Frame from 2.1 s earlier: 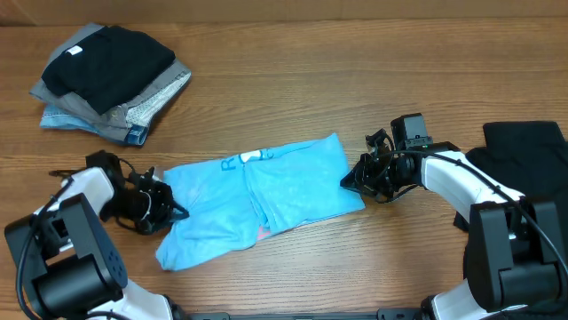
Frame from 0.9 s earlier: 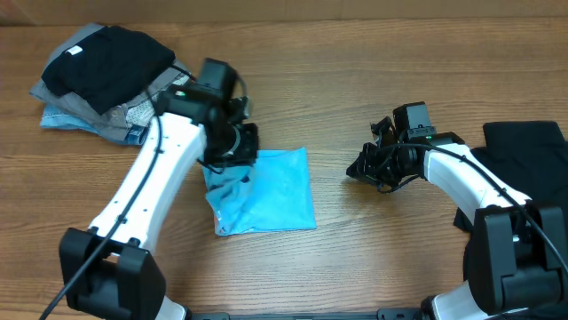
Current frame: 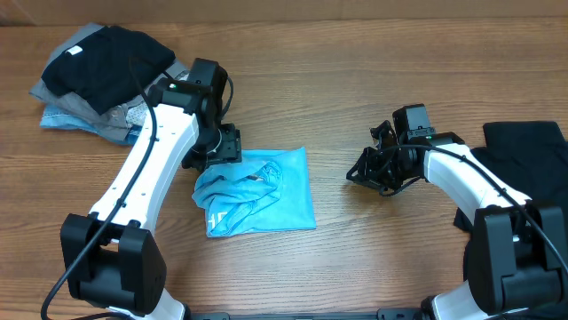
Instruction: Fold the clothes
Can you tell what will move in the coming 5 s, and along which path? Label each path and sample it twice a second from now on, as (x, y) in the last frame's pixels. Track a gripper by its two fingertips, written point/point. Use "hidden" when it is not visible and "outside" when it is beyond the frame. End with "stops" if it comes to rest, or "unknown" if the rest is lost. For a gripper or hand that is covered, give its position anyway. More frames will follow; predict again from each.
robot's left gripper: (204, 163)/(234, 159) (191, 163)/(222, 159) (177, 144)/(210, 139) (161, 121)/(206, 114) (159, 121)/(205, 115) (159, 121)/(205, 115) (159, 121)/(205, 115) (158, 121)/(205, 115) (157, 121)/(207, 115) (156, 121)/(207, 115) (141, 121)/(194, 112)
robot's right gripper: (347, 178)/(353, 180) (300, 168)/(308, 167) (248, 169)/(260, 166) (240, 170)/(252, 172) (235, 171)/(248, 175) (239, 166)/(243, 167) (263, 149)/(263, 149) (293, 156)/(298, 159) (247, 215)/(258, 216) (234, 212)/(245, 211) (220, 205)/(236, 199)

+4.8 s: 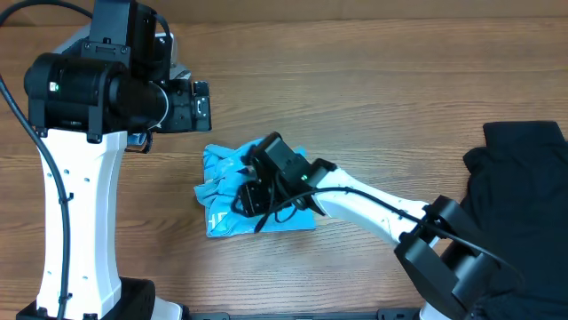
robot's left gripper: (152, 120)/(205, 115) (110, 125)/(163, 105) stops
robot's right gripper: (232, 210)/(245, 207) (212, 192)/(230, 185) (220, 198)/(229, 195) (218, 206)/(223, 204) (245, 201)/(246, 201) (277, 195)/(291, 190) (235, 200)/(258, 188) (271, 194)/(271, 194) (299, 192)/(312, 188) (263, 177)/(287, 169) (274, 192)/(275, 192)

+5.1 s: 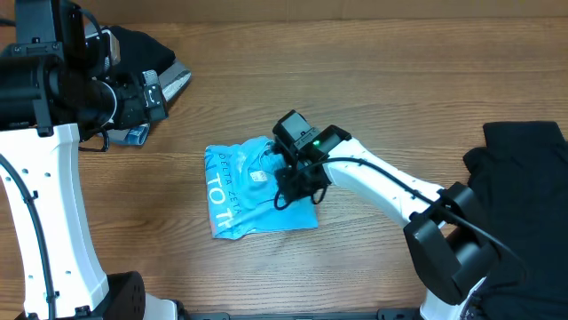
robot's right gripper: (290, 194)/(290, 194) (311, 202)/(320, 199) (292, 200)/(308, 194) (299, 213)/(301, 212) (315, 202)/(333, 196) (269, 145)/(287, 139) (265, 150)/(283, 147) (275, 150)/(275, 150) (297, 143)/(297, 143) (304, 170)/(315, 168) (277, 204)/(292, 198)

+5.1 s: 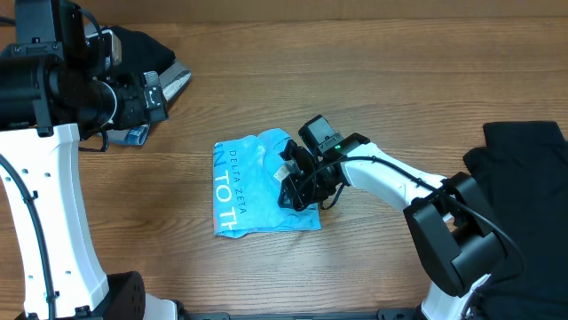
light blue printed T-shirt: (265, 186) (265, 186) (271, 188) (271, 188) (270, 188) (270, 188) (271, 189) (273, 190) (274, 191) stops
robot's right gripper: (280, 206)/(292, 201) (290, 209)/(290, 209) (309, 214)/(309, 214) (301, 193)/(309, 191) (270, 188)/(280, 186) (268, 192)/(268, 192) (303, 201)/(303, 201) (300, 191)/(307, 191) (291, 170)/(305, 168) (294, 182)/(294, 182) (317, 189)/(320, 189)

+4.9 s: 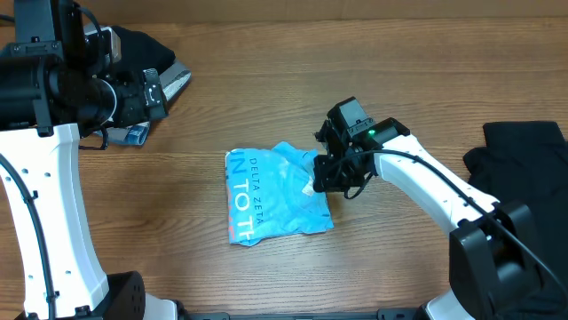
robot's right gripper: (316, 188)/(317, 188) (317, 183)/(326, 182) (296, 167)/(311, 166) (293, 164)/(293, 164) (311, 168)/(311, 168) (323, 179)/(333, 179) (307, 197)/(322, 195) (311, 201)/(314, 200) (321, 204)/(321, 204) (335, 211)/(335, 211) (336, 199)/(339, 199)

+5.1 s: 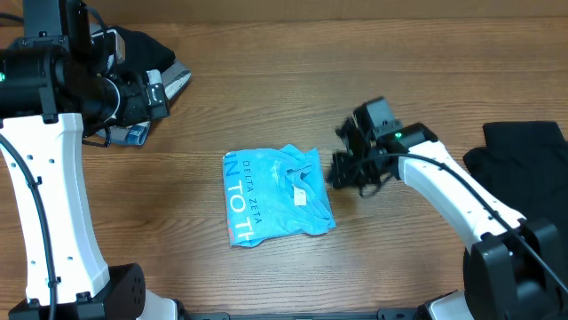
light blue printed T-shirt: (277, 195) (277, 195) (280, 195) (282, 195) (283, 195) (283, 195) (283, 195) (285, 189) (291, 179) (292, 178) (298, 175)
robot's left gripper: (113, 122)/(166, 106) (122, 130)/(173, 113) (163, 152)/(204, 136) (212, 187)/(240, 180) (218, 145)/(246, 143) (218, 138)/(248, 140) (240, 154)/(258, 158) (237, 182)/(257, 184) (238, 175)/(268, 178) (236, 171)/(266, 173) (235, 171)/(265, 171)
robot's right gripper: (327, 182)/(331, 182) (272, 171)/(278, 169) (294, 186)/(298, 187) (298, 185)/(301, 185) (309, 195)/(314, 196) (311, 223)/(316, 225) (307, 223)/(314, 227) (329, 184)/(331, 186) (339, 152)/(345, 156) (318, 204)/(322, 206) (347, 181)/(351, 183)

